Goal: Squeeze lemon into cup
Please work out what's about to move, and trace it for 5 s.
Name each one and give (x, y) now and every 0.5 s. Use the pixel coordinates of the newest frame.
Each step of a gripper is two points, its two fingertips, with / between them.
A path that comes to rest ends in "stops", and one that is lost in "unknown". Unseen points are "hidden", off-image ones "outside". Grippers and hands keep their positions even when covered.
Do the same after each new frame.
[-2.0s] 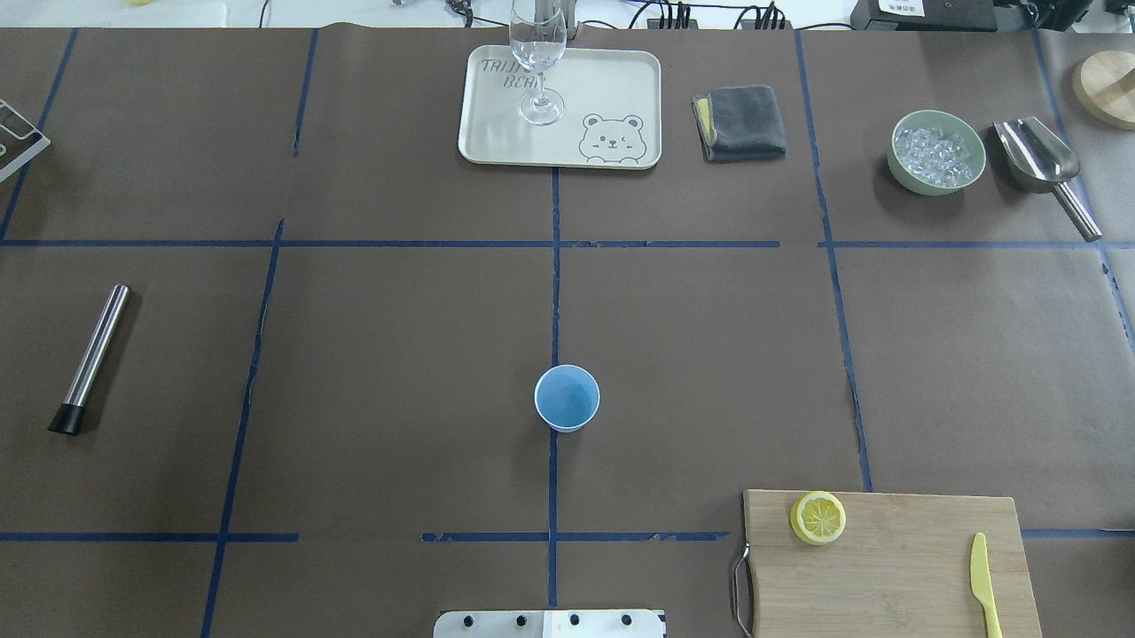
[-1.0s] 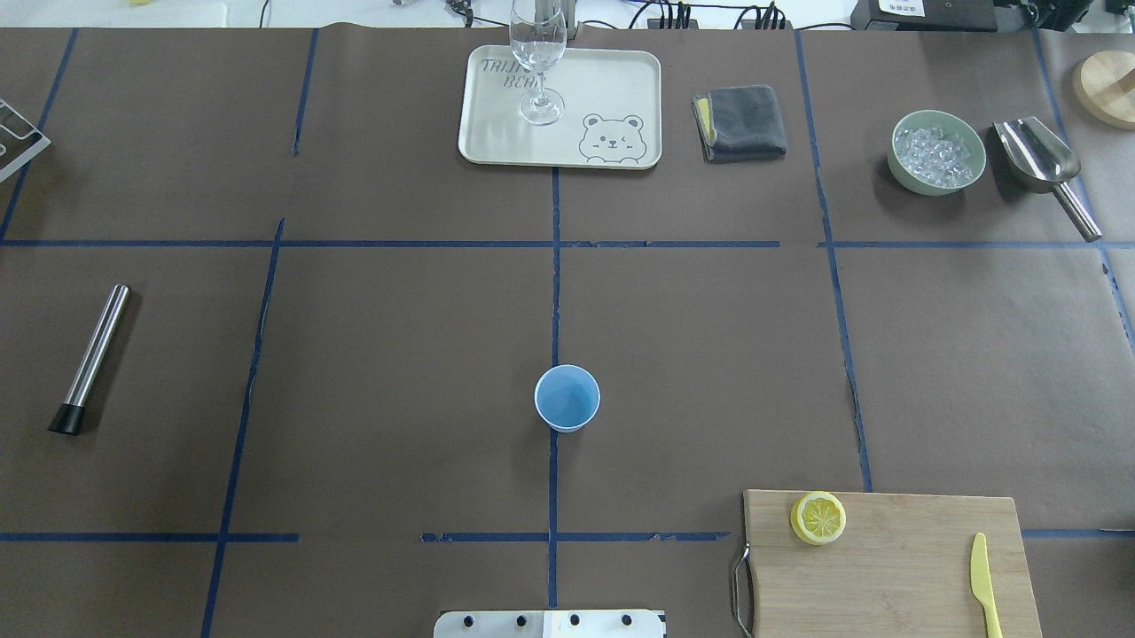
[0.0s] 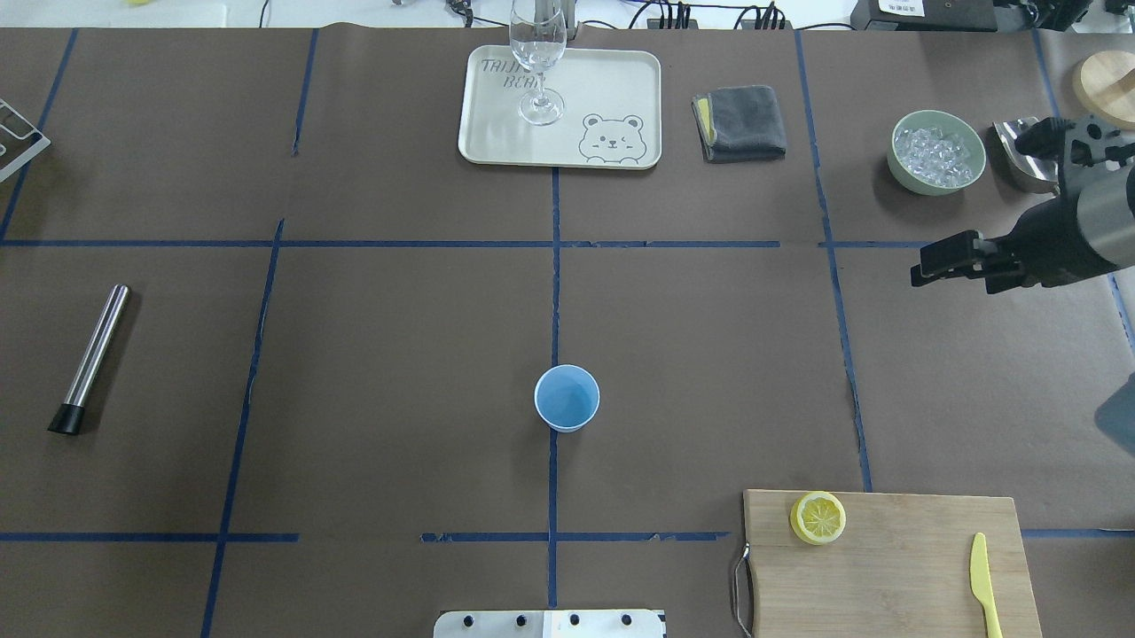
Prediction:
robot's right gripper: (902, 290)/(970, 297) (815, 401)/(886, 411) (780, 493)/(851, 499) (781, 517)/(852, 522) (785, 525)/(855, 528) (784, 529)/(853, 532) (784, 530)/(845, 533) (789, 530)/(835, 532) stops

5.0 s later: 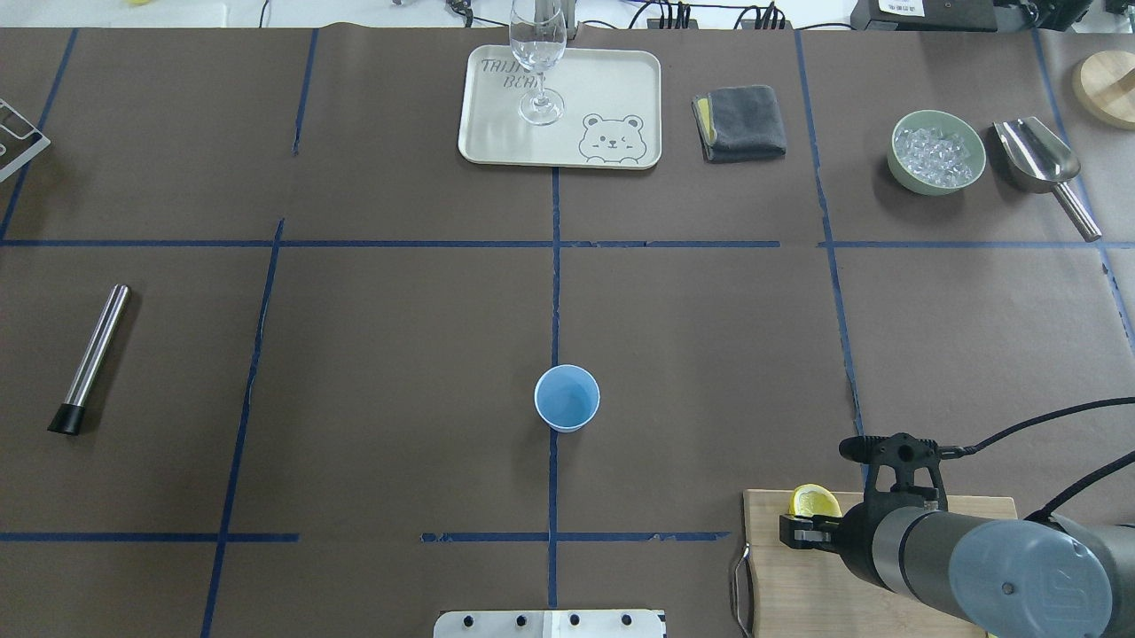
lemon slice: (814, 509) (801, 450) (692, 399) hidden hidden hidden hidden hidden (564, 404) stops
robot's right gripper: (784, 522)/(828, 524) (774, 469)/(819, 476) (656, 411)/(704, 423) (553, 407)/(597, 417) (536, 408)/(579, 417) (534, 401)/(576, 410) (534, 401)/(580, 410) (525, 393)/(597, 409) (600, 355)/(679, 367) (713, 284)/(795, 288) (829, 232)/(910, 231)

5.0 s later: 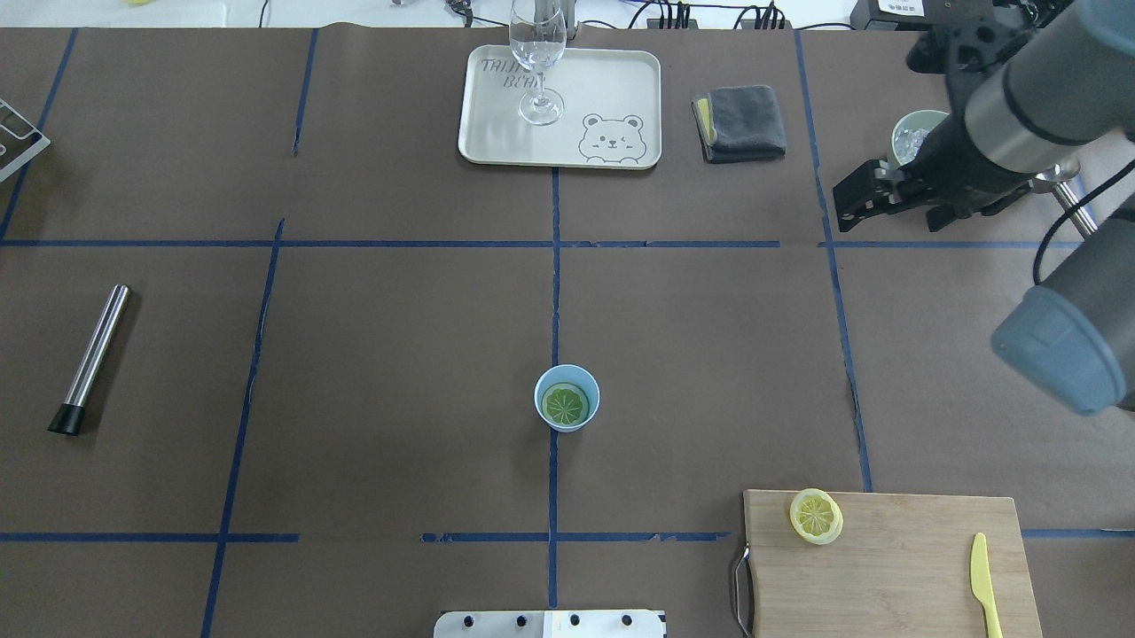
steel muddler with black tip: (92, 360) (92, 360) (92, 360) (92, 360) (92, 360) (93, 360) (89, 336) (100, 248) (172, 163) (287, 119) (370, 112)
robot's left gripper: outside (3, 277)/(68, 290) (37, 298)/(99, 308) (57, 310)/(118, 319) (73, 319)/(124, 327) (91, 327)/(118, 332) (96, 308)/(114, 312) (81, 197)/(104, 204) (177, 119)/(199, 128) (290, 80)/(311, 86) (357, 63)/(375, 71)
robot's right gripper: (844, 228)/(924, 227) (1025, 185)/(1097, 182) (1075, 188)/outside (1084, 189)/outside (1085, 187)/outside (1085, 185)/outside (1088, 180)/outside (1087, 177)/outside (1088, 179)/outside (1128, 184)/outside outside

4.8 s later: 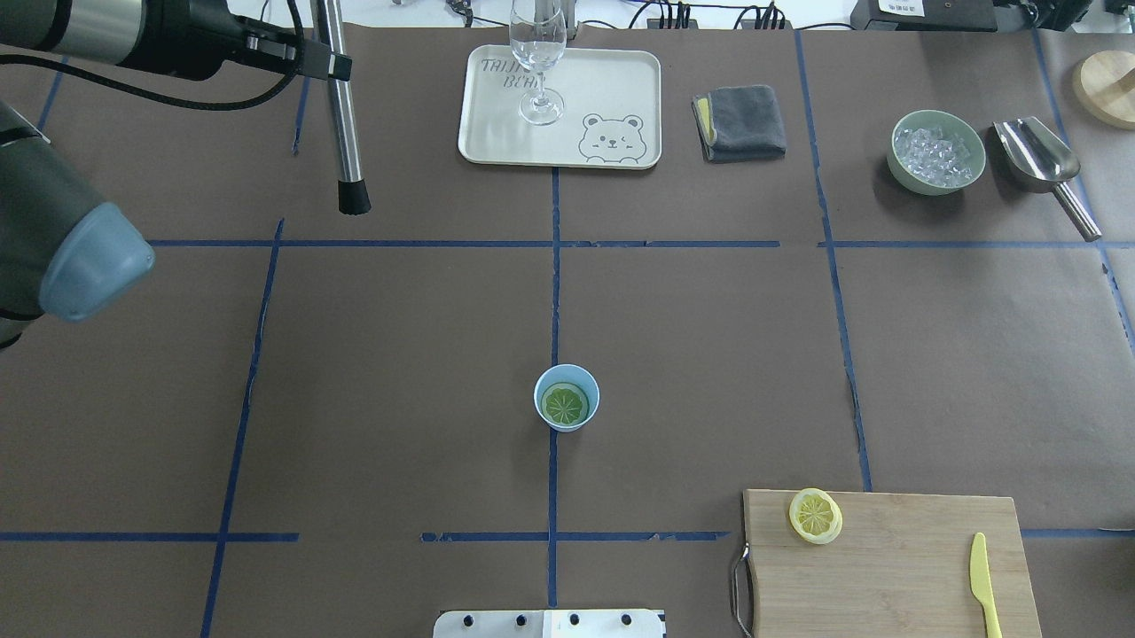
steel muddler with black tip: (340, 103) (402, 123) (478, 183) (513, 245) (545, 304) (554, 334) (557, 348) (560, 362) (564, 369) (569, 361) (559, 311)
robot's left gripper: (333, 64)/(353, 71) (399, 88)/(417, 98) (479, 168)/(499, 178) (518, 243)/(539, 254) (536, 286)/(556, 297) (542, 306)/(562, 318) (544, 317)/(563, 329) (550, 338)/(569, 350) (552, 342)/(570, 354) (560, 331)/(579, 343) (552, 281)/(572, 295)

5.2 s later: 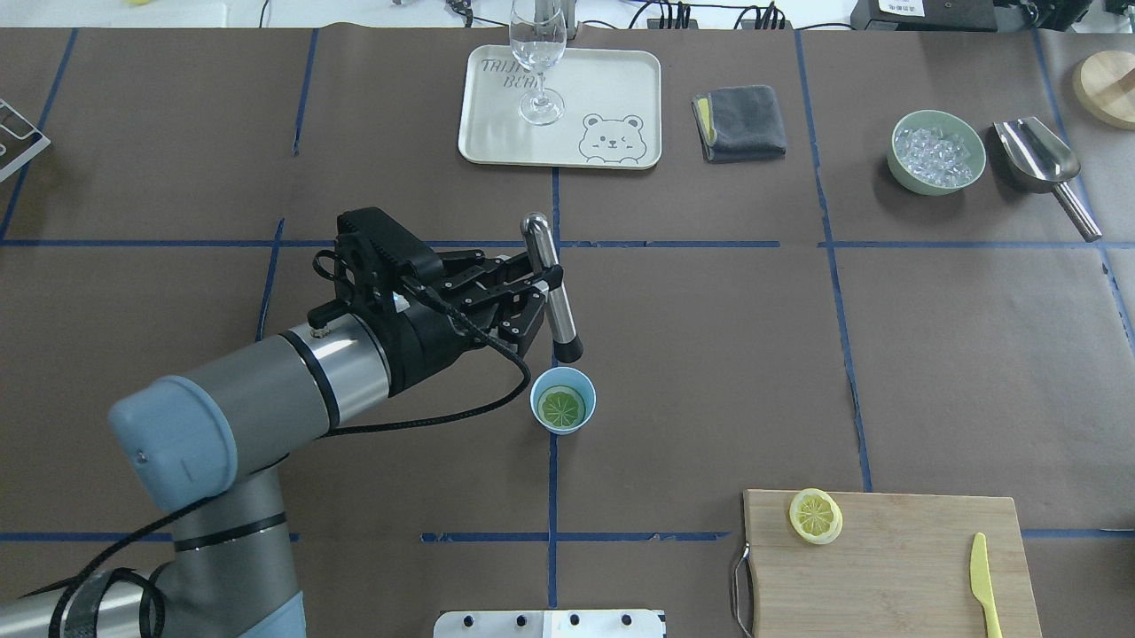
steel muddler with black tip: (553, 289) (434, 288) (317, 303) (174, 363) (147, 389) (136, 376) (130, 367) (119, 368) stops
robot's left gripper: (538, 258)/(558, 271) (449, 232)/(465, 244) (274, 272)/(290, 275) (154, 325)/(172, 323) (135, 354)/(155, 353) (128, 331)/(149, 335) (124, 329)/(145, 334) (106, 330)/(128, 333) (95, 330)/(129, 334) (78, 308)/(150, 317) (50, 230)/(123, 239)

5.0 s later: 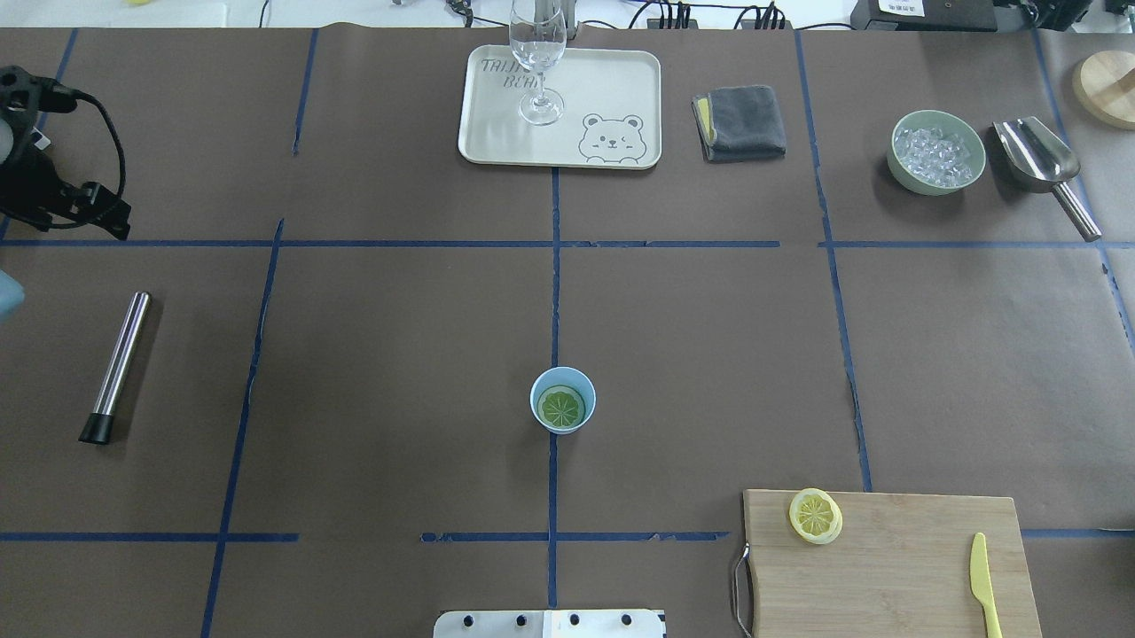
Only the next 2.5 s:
robot's left gripper: (41, 219)/(115, 229) outside outside outside stops

